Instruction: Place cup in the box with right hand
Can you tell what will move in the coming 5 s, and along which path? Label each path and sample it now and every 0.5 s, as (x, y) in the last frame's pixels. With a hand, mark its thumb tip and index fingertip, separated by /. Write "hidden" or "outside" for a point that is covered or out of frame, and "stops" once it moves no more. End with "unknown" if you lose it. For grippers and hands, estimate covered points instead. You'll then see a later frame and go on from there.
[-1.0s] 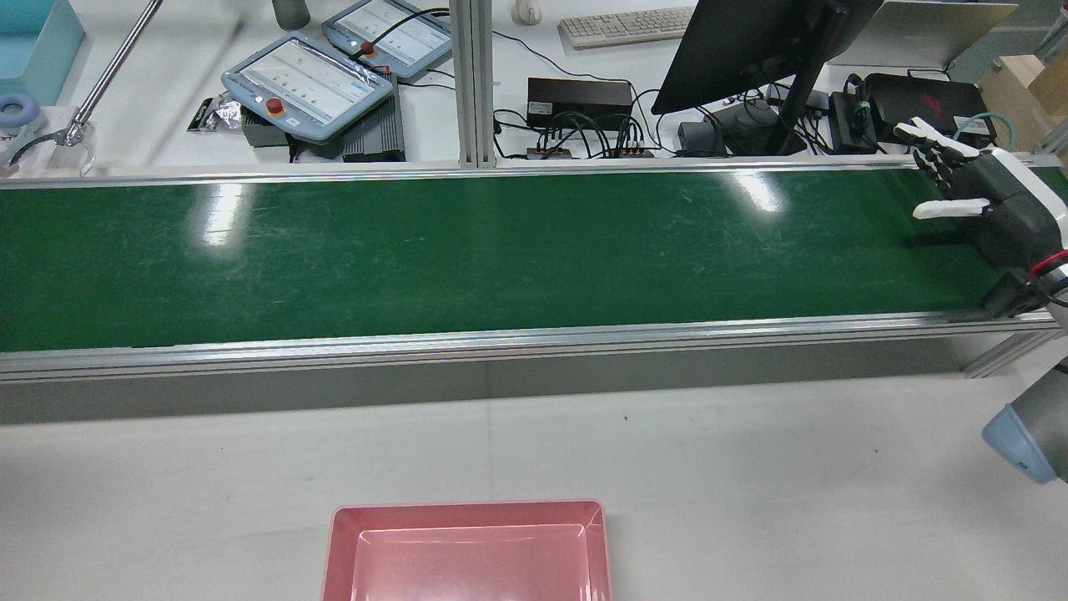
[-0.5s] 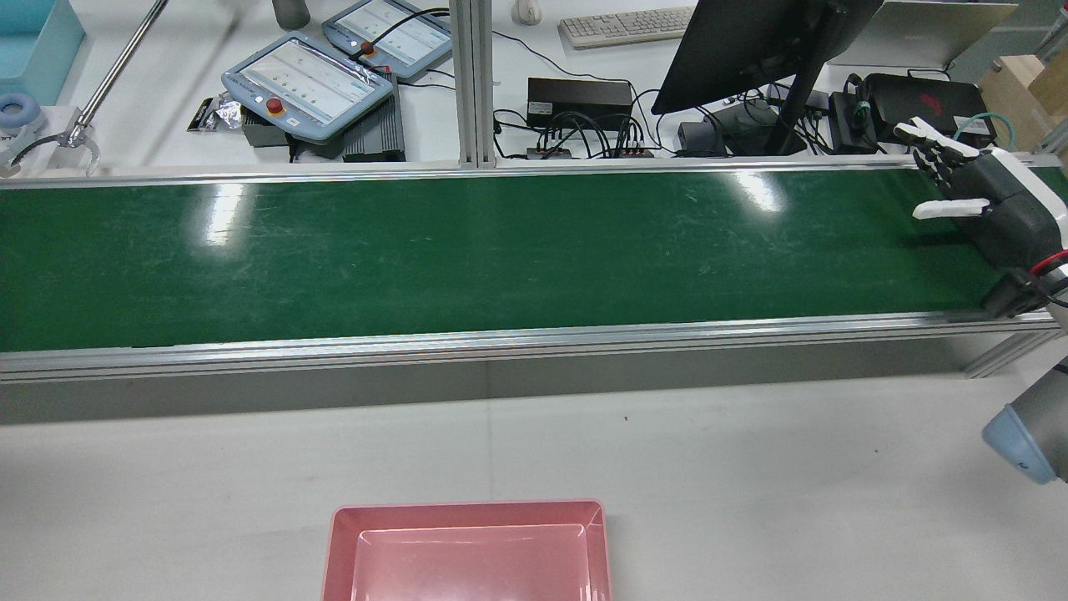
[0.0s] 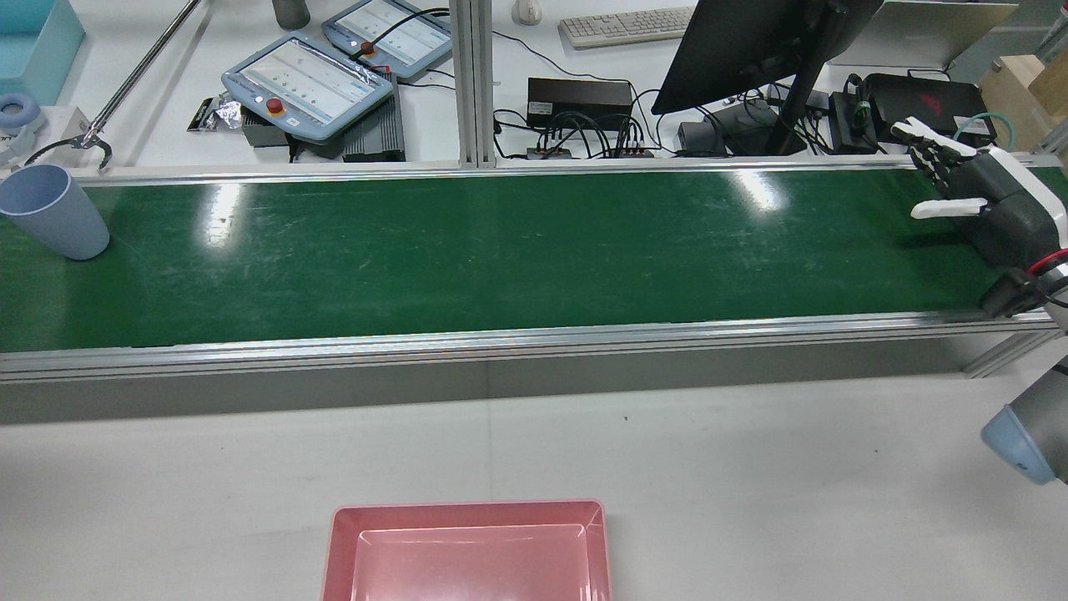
blue plastic cup: (53, 210) (204, 206) (311, 202) (361, 201) (427, 199) (568, 195) (682, 193) (777, 191) (850, 189) (906, 187) (928, 176)
right robot hand: (913, 212)/(894, 125) (910, 212)/(892, 125) (906, 212)/(888, 125) (905, 212)/(886, 124) (904, 212)/(884, 124) (899, 212)/(879, 124) (898, 215)/(878, 126) (896, 215)/(876, 127) (895, 215)/(875, 130) (889, 208)/(867, 148) (894, 190)/(874, 152)

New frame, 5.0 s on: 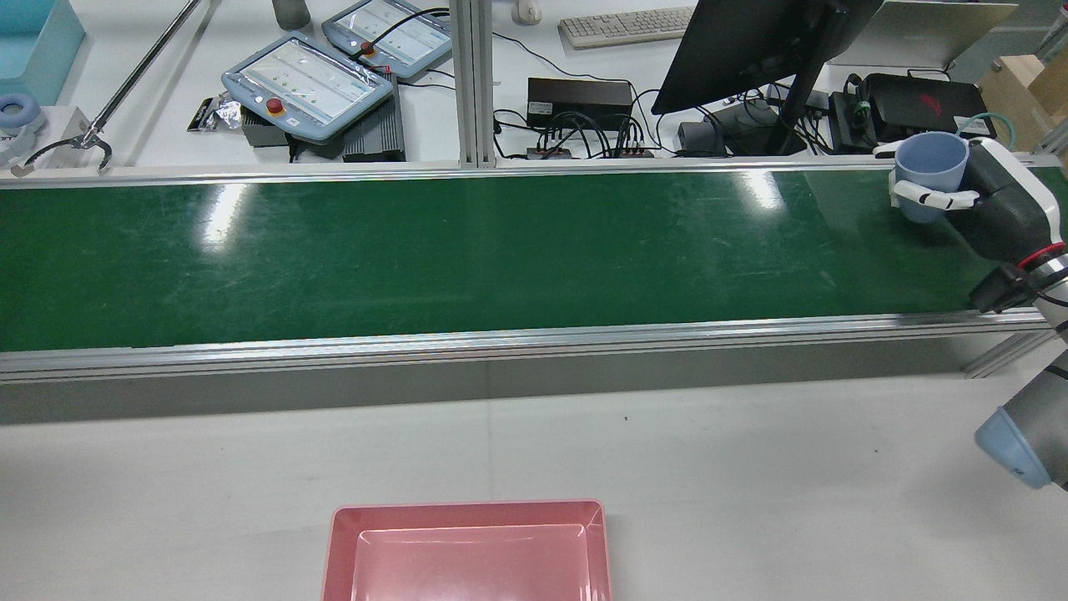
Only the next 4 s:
blue plastic cup: (929, 175) (803, 188) (707, 217) (525, 462) hidden hidden hidden hidden hidden
right robot hand: (894, 189)/(874, 152) (765, 214)/(738, 166) (674, 259)/(635, 201) (504, 549)/(447, 423) (504, 599)/(415, 440) (501, 599)/(415, 439) (577, 522)/(503, 347) (781, 297)/(719, 171) (933, 182)/(873, 87)

